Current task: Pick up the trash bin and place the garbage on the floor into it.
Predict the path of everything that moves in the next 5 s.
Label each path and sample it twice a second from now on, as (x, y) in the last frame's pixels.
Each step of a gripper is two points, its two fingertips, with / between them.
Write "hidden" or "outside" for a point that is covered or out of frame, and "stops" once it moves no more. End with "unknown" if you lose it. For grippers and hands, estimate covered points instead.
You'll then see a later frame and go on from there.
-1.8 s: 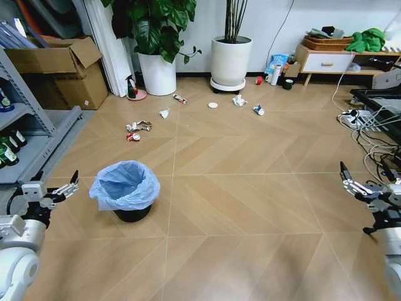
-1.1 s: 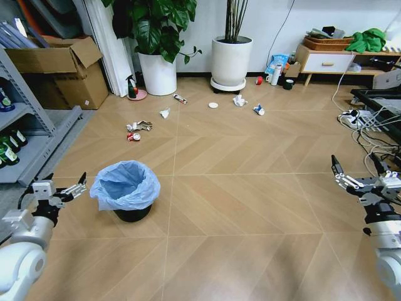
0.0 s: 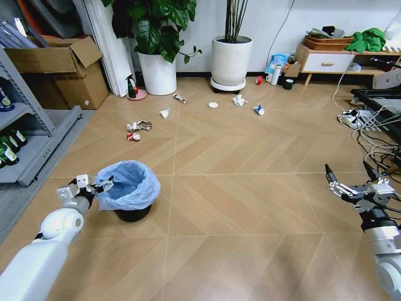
black trash bin with blue liner: (126, 190) (127, 190) (127, 190) (128, 190) (120, 188) (107, 188) (104, 190) stops
crushed red soda can: (133, 137) (133, 137) (133, 137) (133, 137) (133, 137) (133, 137) (133, 138) (130, 145) (128, 152) hidden hidden
large crumpled white and brown paper: (139, 126) (139, 126) (139, 126) (139, 126) (139, 126) (139, 126) (139, 127) (136, 133) (135, 144) (137, 156) (140, 168)
pale blue face mask: (165, 113) (165, 113) (165, 113) (165, 113) (165, 113) (165, 113) (165, 114) (163, 119) (164, 127) (167, 137) (171, 147)
robot's left gripper: (92, 181)/(112, 177) (93, 183)/(112, 178) (100, 180)/(111, 178) (105, 182)/(106, 181) (95, 178)/(96, 178) (72, 180)/(72, 180) (75, 183)/(75, 183) (75, 182)/(75, 182) stops
robot's right gripper: (362, 163)/(329, 167) (361, 164)/(329, 168) (360, 164)/(328, 167) (360, 164)/(328, 168) (365, 168)/(331, 170) (347, 181)/(317, 185) (342, 186)/(313, 190) stops

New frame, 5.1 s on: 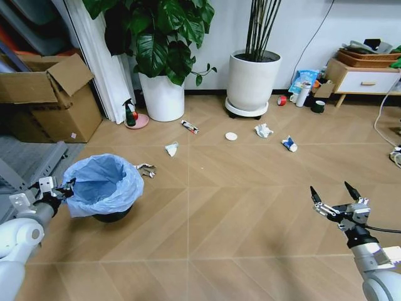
black trash bin with blue liner: (103, 187) (103, 187) (103, 187) (103, 187) (107, 188) (111, 191) (112, 192) (112, 192) (113, 194) (112, 202) (111, 207)
crushed red soda can: hidden (141, 209) (153, 235) (167, 263) (166, 271) (167, 271) (175, 271) (182, 270) (188, 270) stops
large crumpled white and brown paper: (140, 171) (149, 188) (159, 208) (172, 231) (172, 238) (172, 238) (179, 238) (186, 237) (191, 237) stops
pale blue face mask: (172, 149) (182, 161) (194, 176) (207, 193) (207, 198) (209, 198) (214, 197) (220, 197) (224, 197) stops
robot's left gripper: (74, 180)/(74, 180) (73, 180)/(74, 180) (73, 180)/(74, 180) (74, 181)/(74, 181) (78, 181)/(78, 181) (83, 183)/(83, 183) (84, 184)/(84, 184) (84, 184)/(84, 184) (84, 184)/(84, 184) (85, 196)/(85, 196) (82, 198)/(82, 198)
robot's right gripper: (343, 183)/(313, 188) (343, 183)/(314, 188) (343, 182)/(314, 187) (341, 182)/(312, 187) (316, 186)/(291, 194) (290, 191)/(269, 200) (289, 197)/(268, 206) (289, 197)/(268, 206) (288, 196)/(266, 206) (252, 211)/(236, 223) (218, 232)/(209, 249)

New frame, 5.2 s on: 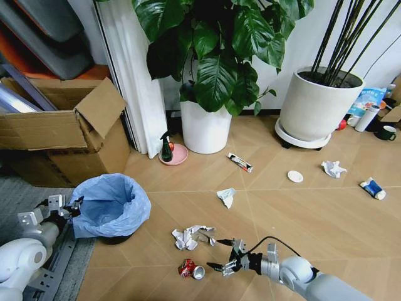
black trash bin with blue liner: (110, 208) (110, 208) (107, 208) (107, 208) (107, 208) (108, 208) (111, 208) (122, 209) (132, 209) (138, 208) (136, 208)
crushed red soda can: (191, 270) (191, 270) (191, 270) (190, 270) (189, 271) (190, 270) (184, 255) (162, 222) (141, 189) (131, 182) (136, 206)
robot's left gripper: (82, 198)/(82, 198) (81, 199)/(82, 199) (77, 200)/(77, 199) (77, 199)/(77, 199) (77, 199)/(77, 199) (78, 199)/(78, 199) (78, 200)/(78, 200) (88, 198)/(88, 198) (109, 192)/(109, 192) (115, 192)/(115, 192) (112, 191)/(112, 192)
robot's right gripper: (216, 243)/(209, 263) (208, 252)/(203, 274) (205, 257)/(200, 278) (196, 262)/(192, 285) (188, 268)/(185, 285) (187, 271)/(185, 277) (194, 264)/(193, 268) (196, 202)/(195, 206) (149, 173)/(148, 177) (129, 186)/(128, 190) (132, 183)/(128, 197)

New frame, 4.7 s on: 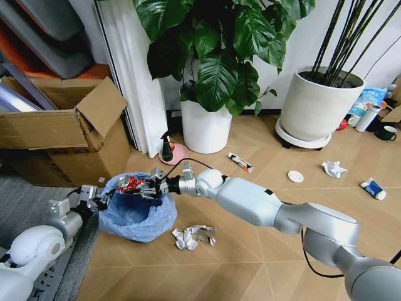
black trash bin with blue liner: (138, 208) (135, 208) (129, 203) (128, 201) (130, 202) (132, 202) (130, 200) (130, 199) (130, 201) (129, 203) (132, 208)
crushed red soda can: (132, 184) (138, 220) (133, 216) (132, 214) (134, 214) (135, 214) (135, 213) (135, 212) (134, 214) (133, 216) (136, 220)
large crumpled white and brown paper: (194, 237) (194, 237) (193, 237) (193, 237) (193, 237) (194, 237) (194, 237) (192, 238) (192, 232) (192, 227) (184, 183)
robot's left gripper: (114, 191)/(114, 191) (110, 192)/(110, 192) (102, 188)/(103, 188) (102, 187)/(103, 187) (105, 187)/(105, 187) (105, 187)/(106, 187) (104, 186)/(105, 186) (104, 186)/(105, 186) (105, 186)/(105, 186) (103, 190)/(103, 190) (106, 196)/(106, 196)
robot's right gripper: (129, 186)/(127, 192) (134, 179)/(129, 197) (198, 174)/(191, 190) (214, 211)/(209, 228) (215, 217)/(210, 234) (200, 222)/(194, 239) (198, 226)/(193, 242) (198, 229)/(195, 241) (196, 234)/(195, 236) (200, 214)/(200, 214) (205, 163)/(205, 163)

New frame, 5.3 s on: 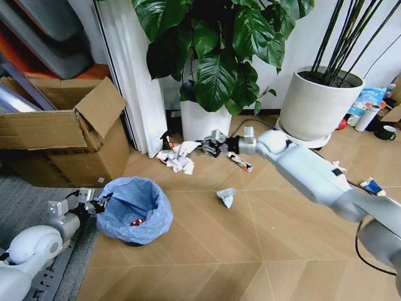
large crumpled white and brown paper: (180, 156) (148, 171) (146, 177) (142, 186) (139, 196) (136, 207) (134, 214) stops
robot's right gripper: (189, 146)/(189, 146) (156, 156)/(156, 156) (150, 163)/(150, 163) (142, 169)/(143, 169) (139, 177)/(141, 180) (137, 176)/(149, 189) (140, 149)/(146, 174) (206, 150)/(193, 162) (240, 183)/(224, 186) (240, 198)/(224, 200) (243, 198)/(227, 200)

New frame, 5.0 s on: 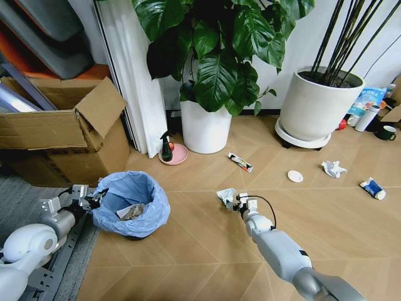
pale blue face mask: (227, 197) (227, 197) (227, 197) (228, 195) (224, 186) (195, 155) (159, 149) (135, 172) (137, 187) (144, 199) (147, 202)
robot's left gripper: (107, 190)/(107, 190) (107, 191)/(107, 191) (106, 190)/(106, 190) (106, 191)/(107, 191) (109, 192)/(109, 192) (111, 191)/(111, 191) (117, 191)/(117, 191) (114, 188)/(114, 188) stops
robot's right gripper: (243, 198)/(227, 200) (241, 197)/(225, 199) (236, 196)/(222, 198) (233, 198)/(227, 199) (228, 193)/(228, 193) (202, 158)/(202, 158) (145, 155)/(145, 155) (139, 180)/(139, 180) (143, 182)/(141, 188) (152, 165)/(144, 181) (247, 161)/(230, 165)

